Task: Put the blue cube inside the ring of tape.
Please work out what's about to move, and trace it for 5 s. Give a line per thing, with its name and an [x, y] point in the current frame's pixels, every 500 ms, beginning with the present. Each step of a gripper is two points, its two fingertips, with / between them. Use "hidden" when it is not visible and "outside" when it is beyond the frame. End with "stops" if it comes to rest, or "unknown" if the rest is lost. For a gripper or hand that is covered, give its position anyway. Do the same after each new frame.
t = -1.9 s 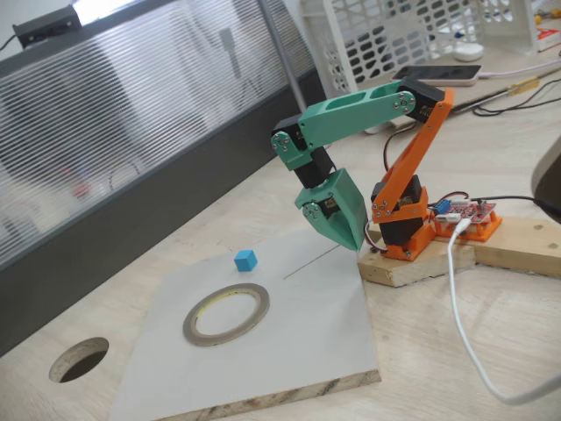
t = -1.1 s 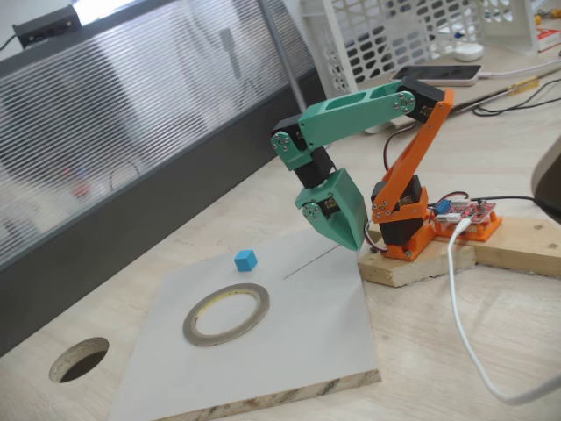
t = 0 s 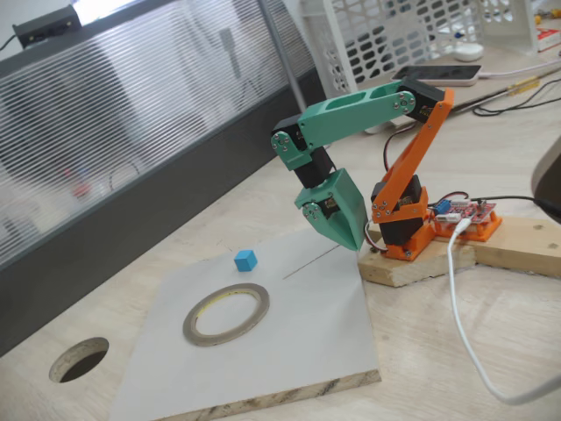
green gripper: [356, 251]/[359, 250] [334, 240]/[337, 240] [321, 232]/[324, 232] [321, 230]/[324, 230] [321, 232]/[325, 232] [287, 233]/[291, 233] [259, 238]/[263, 237] [242, 245]/[246, 244] [241, 250]/[245, 249] [241, 259]/[245, 258] [238, 256]/[241, 255]

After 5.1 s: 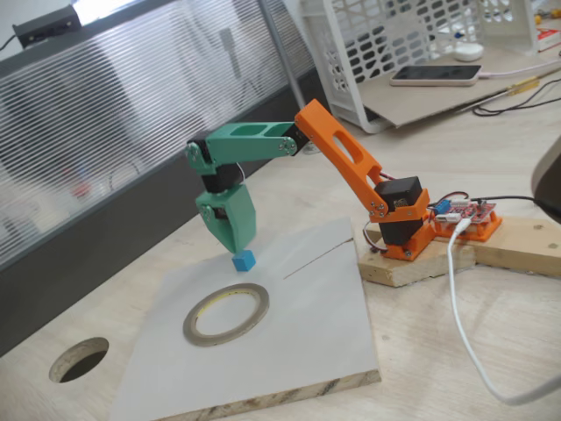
green gripper: [237, 254]/[240, 253] [226, 248]/[229, 247] [224, 247]/[227, 246] [224, 246]/[227, 246] [224, 248]/[236, 245] [223, 248]/[241, 245] stops

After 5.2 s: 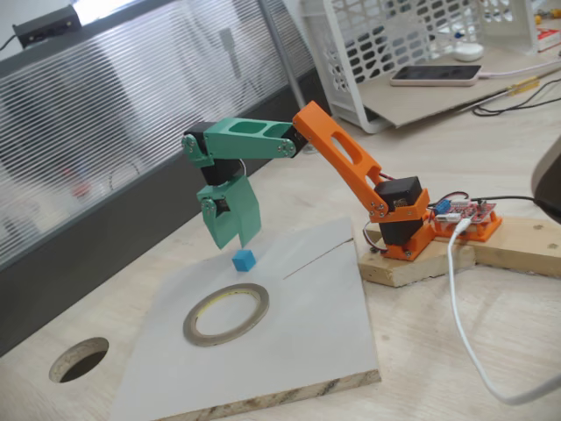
green gripper: [220, 250]/[243, 247] [227, 261]/[249, 257] [235, 261]/[249, 257] [240, 261]/[249, 257] [240, 261]/[249, 257] [238, 261]/[251, 257] [233, 261]/[255, 256] [228, 261]/[259, 256] [228, 261]/[259, 256] [233, 267]/[263, 262] [234, 270]/[265, 264]

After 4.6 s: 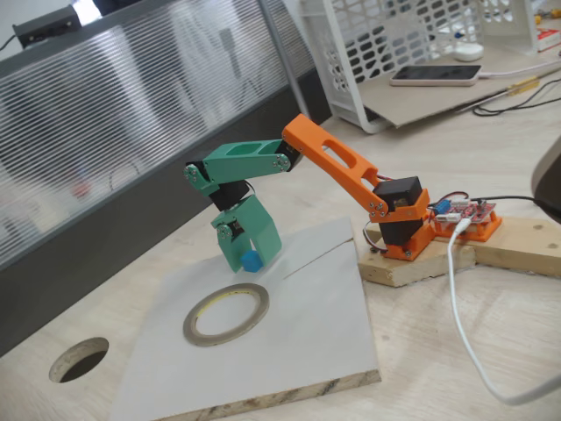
blue cube: [252, 261] [252, 261] [252, 261] [252, 261] [251, 261] [249, 261] [249, 261] [243, 248] [234, 226] [225, 229] [212, 250]
green gripper: [236, 272]/[266, 267] [233, 269]/[264, 263] [232, 268]/[264, 262] [232, 268]/[263, 262] [235, 268]/[256, 264] [237, 268]/[252, 264] [238, 268]/[252, 264] [231, 254]/[247, 251] [221, 232]/[238, 230] [212, 236]/[231, 234] [201, 258]/[221, 256]

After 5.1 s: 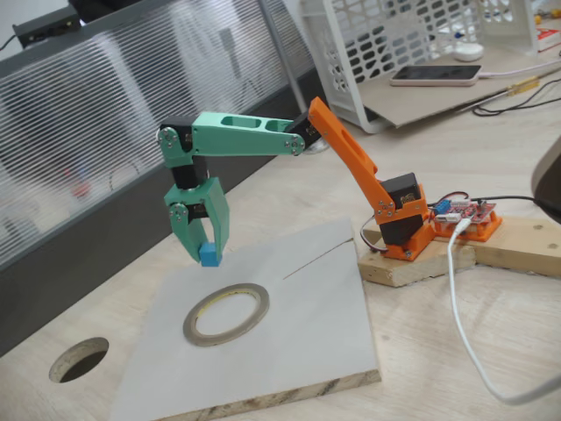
blue cube: [209, 254] [210, 255] [214, 262] [221, 274] [227, 286] [230, 291] [229, 291] [229, 292] [230, 295] stops
green gripper: [198, 263]/[219, 261] [199, 264]/[220, 261] [203, 271]/[224, 268] [209, 283]/[230, 280] [216, 294]/[236, 292] [218, 299]/[238, 296] [218, 299]/[238, 296] [216, 299]/[237, 296] [207, 298]/[237, 296] [202, 298]/[237, 296] [202, 298]/[237, 296]

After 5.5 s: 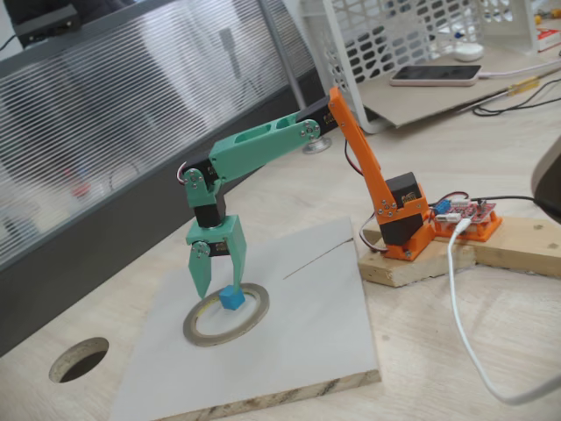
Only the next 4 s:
green gripper: [202, 298]/[237, 296] [203, 279]/[236, 277] [208, 263]/[236, 261] [230, 260]/[237, 260] [236, 253]/[239, 253] [254, 243]/[257, 243] [265, 228]/[269, 227] [294, 230]/[297, 229] [316, 246]/[319, 246]

